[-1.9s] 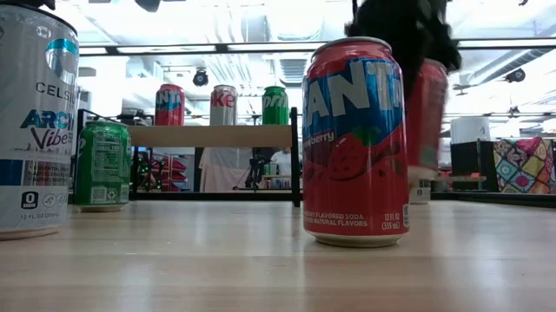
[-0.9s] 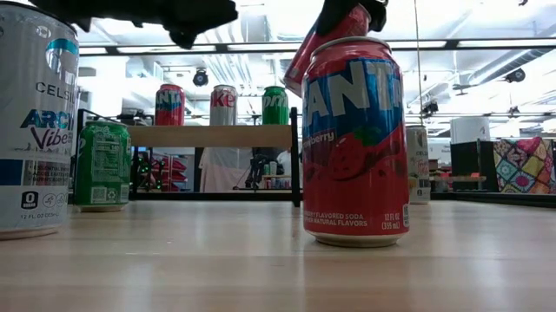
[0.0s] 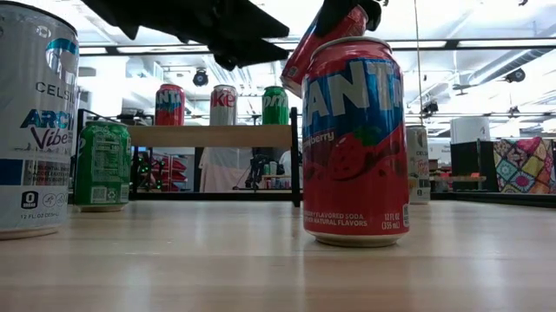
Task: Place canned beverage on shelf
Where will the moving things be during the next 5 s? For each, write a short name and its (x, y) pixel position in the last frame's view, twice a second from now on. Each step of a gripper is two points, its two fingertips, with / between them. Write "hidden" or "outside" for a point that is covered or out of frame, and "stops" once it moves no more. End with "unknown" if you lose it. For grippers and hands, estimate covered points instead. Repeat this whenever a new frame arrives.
red strawberry Fanta can: (325, 51) (321, 48) (304, 40) (297, 45) (261, 13) (208, 2) (208, 4) (208, 7) (208, 8) (202, 13) (209, 5)
robot's left gripper: (286, 53)/(287, 34) (303, 59)/(305, 39) (303, 62)/(305, 41) (298, 65)/(304, 50) (268, 24)/(275, 8) outside (217, 2)/outside (216, 10)/outside (216, 10)/outside (217, 12)/outside (215, 15)/outside
robot's right gripper: (321, 37)/(327, 53) (315, 32)/(321, 50) (296, 22)/(303, 41) (294, 15)/(303, 39) outside outside outside outside outside outside outside

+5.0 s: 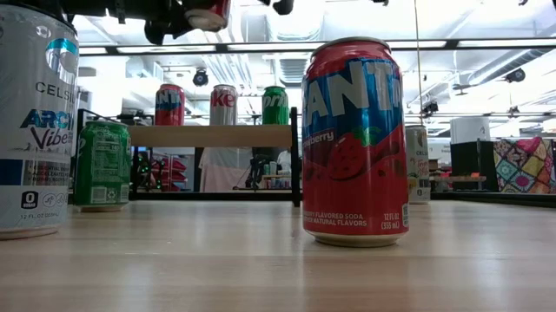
red strawberry Fanta can: (209, 5) (228, 4) (230, 24) (198, 47) (189, 64) (186, 78) (190, 86) (193, 92) (194, 94) stops
robot's left gripper: (215, 15)/outside (192, 3)/outside outside outside outside outside stops
robot's right gripper: outside outside (223, 1)/(238, 19) (191, 26)/(206, 39) (176, 51)/(190, 61) (179, 60)/(195, 70) (181, 61)/(197, 71) (185, 73)/(201, 81) (187, 78)/(203, 86) (186, 79)/(206, 88) (192, 65)/(212, 74)

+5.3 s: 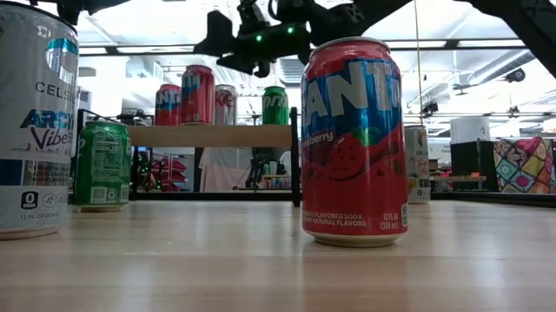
robot's left gripper: outside outside outside outside (208, 17)/(208, 17) (206, 45)/(206, 45) (204, 59)/(204, 59) (203, 62)/(203, 62) (201, 64)/(201, 64) (198, 67)/(198, 67) (195, 72)/(195, 72)
robot's right gripper: (196, 48)/(216, 59) (199, 37)/(218, 50) (212, 59)/(214, 59) (249, 55)/(249, 55) (285, 48)/(285, 48) (307, 40)/(307, 40) (322, 50)/(322, 51) (320, 60)/(320, 60) stops

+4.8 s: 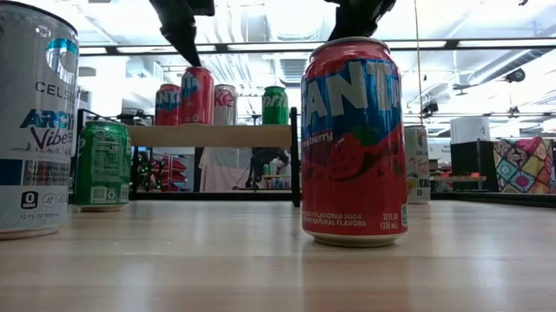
robot's left gripper: (197, 71)/(197, 71) (195, 71)/(195, 71) (189, 68)/(189, 68) (184, 73)/(184, 73) (181, 73)/(181, 73) (182, 72)/(182, 72) (187, 61)/(187, 61) (212, 64)/(212, 64) (214, 73)/(214, 73) (209, 78)/(209, 78) (206, 79)/(206, 79)

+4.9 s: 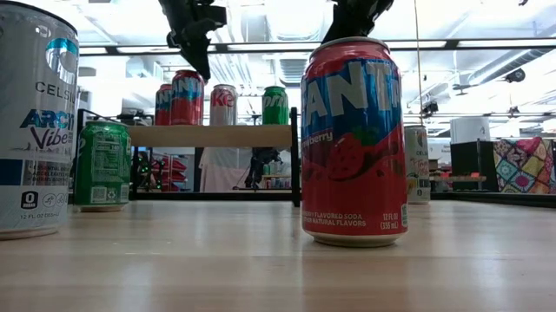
red strawberry Fanta can: (188, 99) (184, 99) (184, 99) (184, 99) (176, 99) (170, 99) (166, 100) stops
robot's left gripper: (206, 79)/(206, 79) (201, 81)/(201, 81) (212, 75)/(212, 75) (206, 79)/(206, 79) (196, 83)/(196, 83) (193, 83)/(193, 83) (187, 79)/(187, 79) (195, 67)/(195, 67) (195, 77)/(195, 77) (188, 87)/(188, 87) (185, 86)/(185, 86)

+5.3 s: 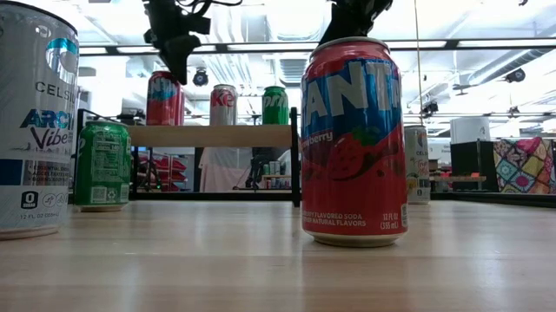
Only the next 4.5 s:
robot's left gripper: (183, 84)/(183, 84) (180, 85)/(180, 85) (176, 85)/(176, 85) (173, 75)/(173, 75) (130, 62)/(130, 62) (137, 72)/(137, 72) (142, 75)/(142, 75) (145, 76)/(145, 76) (147, 75)/(147, 75) (165, 35)/(165, 35)
robot's right gripper: (315, 56)/(315, 56) (315, 56)/(315, 56) (315, 56)/(315, 56) (315, 56)/(315, 56) (315, 56)/(315, 56) (314, 56)/(314, 56) (314, 56)/(314, 56) (314, 56)/(315, 56) (315, 56)/(315, 56) (309, 42)/(309, 42)

